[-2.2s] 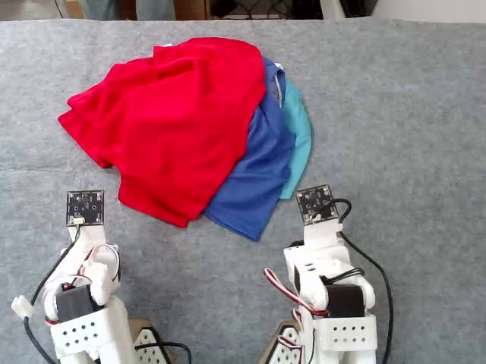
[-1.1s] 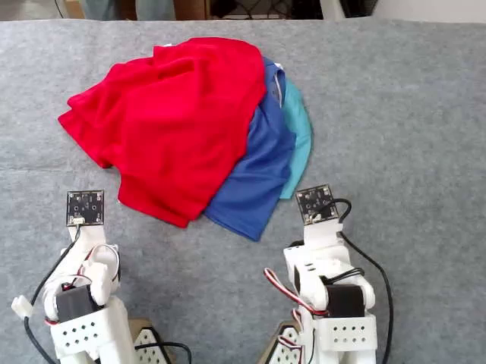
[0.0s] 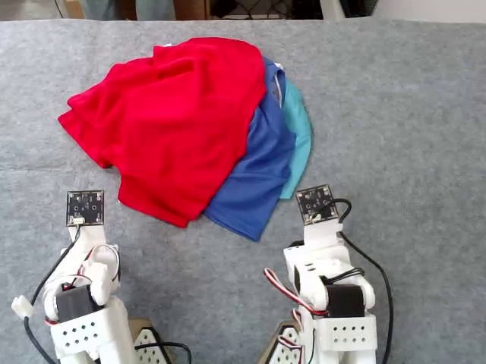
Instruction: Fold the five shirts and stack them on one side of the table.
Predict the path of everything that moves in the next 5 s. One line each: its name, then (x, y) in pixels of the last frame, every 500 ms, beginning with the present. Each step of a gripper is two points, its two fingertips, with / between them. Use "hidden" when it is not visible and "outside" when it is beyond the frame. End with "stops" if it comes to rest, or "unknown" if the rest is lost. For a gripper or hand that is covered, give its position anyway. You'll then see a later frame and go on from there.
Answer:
red shirt: (172, 126) (172, 126) (172, 126) (172, 126) (172, 126) (172, 126) (167, 124) (146, 133) (129, 185) (131, 245) (128, 242)
left gripper: (102, 256)/(108, 256) (102, 256)/(108, 256) (100, 254)/(106, 254) (91, 242)/(98, 242) (98, 214)/(117, 215) (114, 176)/(155, 180) (117, 173)/(137, 176) (76, 175)/(86, 175) (32, 184)/(57, 182) (24, 194)/(74, 180) (17, 201)/(63, 179)
right gripper: (313, 247)/(307, 249) (313, 247)/(307, 249) (313, 247)/(307, 249) (313, 247)/(307, 249) (313, 247)/(307, 249) (313, 247)/(307, 249) (313, 247)/(307, 249) (313, 247)/(307, 249) (313, 247)/(307, 249) (313, 247)/(306, 248) (288, 242)/(278, 248)

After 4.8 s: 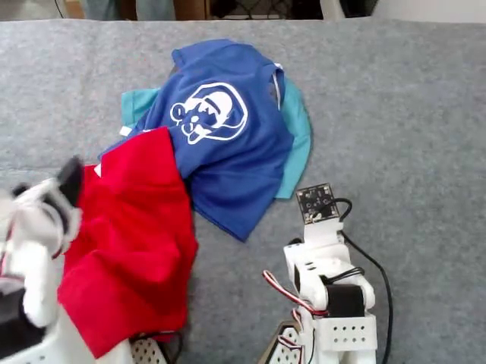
red shirt: (129, 243) (127, 241) (126, 240) (125, 240) (125, 240) (221, 207) (341, 166) (367, 190) (368, 206) stops
left gripper: (21, 186)/(77, 158) (12, 224)/(43, 210) (2, 262)/(8, 261) outside outside outside (30, 234)/(37, 231) (84, 178)/(122, 176) (149, 138)/(196, 141) (182, 132)/(211, 135) (193, 133)/(200, 135)
right gripper: (313, 246)/(305, 247) (250, 236)/(238, 250) (187, 226)/(171, 253) (169, 236)/(157, 256) (162, 251)/(156, 260) (265, 195)/(259, 199) (395, 122)/(387, 123) (382, 163)/(375, 162) (354, 200)/(348, 197) (349, 206)/(343, 203) (349, 206)/(342, 202)

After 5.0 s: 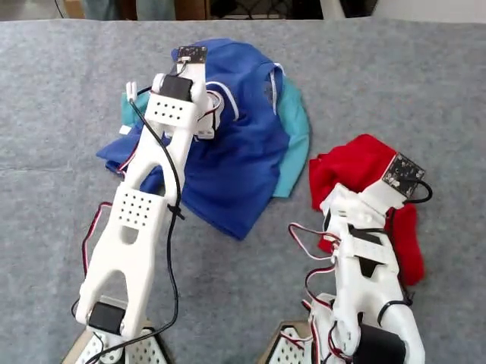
blue shirt with white logo: (207, 137) (91, 137) (36, 127) (72, 105) (121, 106) (118, 105) (102, 89) (59, 70) (64, 72) stops
turquoise shirt: (226, 126) (225, 125) (225, 124) (225, 124) (225, 124) (225, 123) (172, 130) (38, 95) (52, 100) (76, 103) (63, 117)
dark grey shirt: hidden hidden (109, 118) (107, 118) (77, 123) (77, 123) (62, 127) (38, 136) hidden (46, 144) (46, 144)
white shirt: (239, 114) (239, 114) (239, 114) (239, 114) (239, 114) (239, 114) (207, 115) (93, 138) (85, 158) stops
left gripper: (193, 133)/(200, 135) outside outside (49, 55)/(76, 52) (158, 99)/(206, 103) (190, 130)/(229, 135) (111, 118)/(120, 118) outside outside (53, 82)/(87, 64) (37, 110)/(51, 104)

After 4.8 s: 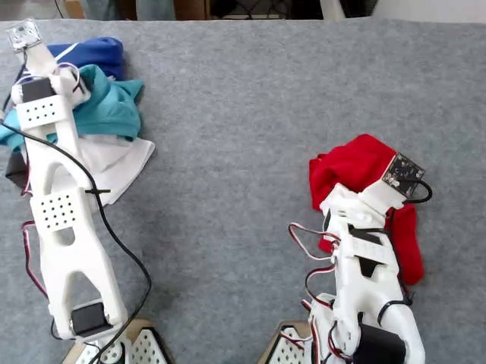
blue shirt with white logo: (67, 74) (59, 76) (61, 79) (60, 81) (59, 82) (58, 84) (32, 62) hidden (9, 144) stops
turquoise shirt: (74, 108) (47, 129) (6, 123) (5, 126) (3, 129) (2, 133) hidden (2, 132) stops
dark grey shirt: (46, 144) hidden (62, 125) (62, 125) (62, 125) (62, 125) (52, 126) (21, 156) (4, 177) (3, 187) (2, 190)
white shirt: (85, 158) (82, 165) (34, 193) (32, 196) (29, 198) (27, 201) stops
left gripper: (62, 97)/(85, 89) (0, 130)/(0, 126) outside outside outside (50, 111)/(58, 109) outside outside outside outside outside

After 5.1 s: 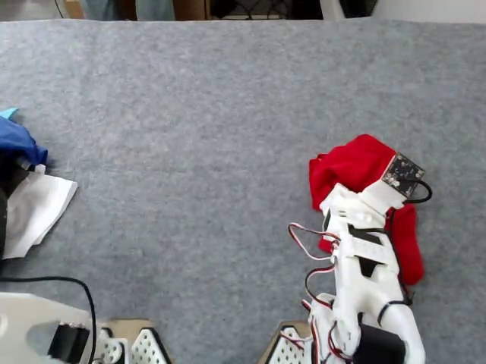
red shirt: (368, 206) (368, 206) (368, 206) (355, 199) (295, 187) (165, 176) (220, 188) (239, 192) (245, 193) stops
blue shirt with white logo: (9, 144) (21, 134) (19, 114) stops
dark grey shirt: (2, 190) (6, 165) (20, 148) stops
left gripper: outside outside outside outside outside outside (4, 163)/(42, 148) (101, 187)/(141, 191) (133, 200)/(162, 217) (138, 205)/(163, 225) (144, 210)/(166, 230)
right gripper: (349, 206)/(342, 202) (349, 206)/(342, 202) (349, 206)/(342, 202) (311, 175)/(305, 175) (254, 139)/(248, 142) (218, 120)/(211, 124) (314, 164)/(308, 166) (341, 190)/(334, 192) (347, 193)/(341, 195) stops

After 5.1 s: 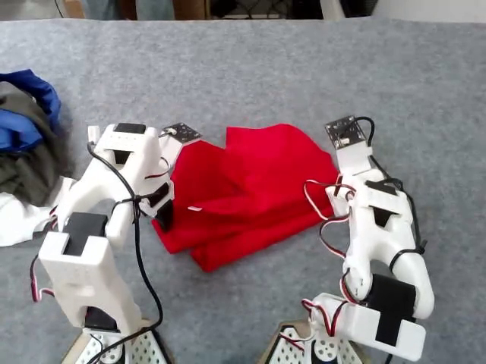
left gripper: (145, 211)/(166, 231) (152, 214)/(159, 221) (147, 203)/(154, 206) (137, 223)/(142, 227) (128, 234)/(134, 237) (127, 234)/(133, 237) (128, 217)/(133, 220) (126, 224)/(131, 228) (125, 232)/(130, 236) (129, 233)/(134, 237) (131, 234)/(137, 238)
right gripper: (349, 193)/(342, 195) (349, 193)/(342, 195) (349, 193)/(342, 195) (363, 194)/(343, 199) (313, 148)/(295, 153) (287, 155)/(273, 159) (339, 176)/(331, 177) (311, 160)/(301, 163) (283, 144)/(272, 148) (275, 144)/(264, 149) (272, 146)/(264, 150)

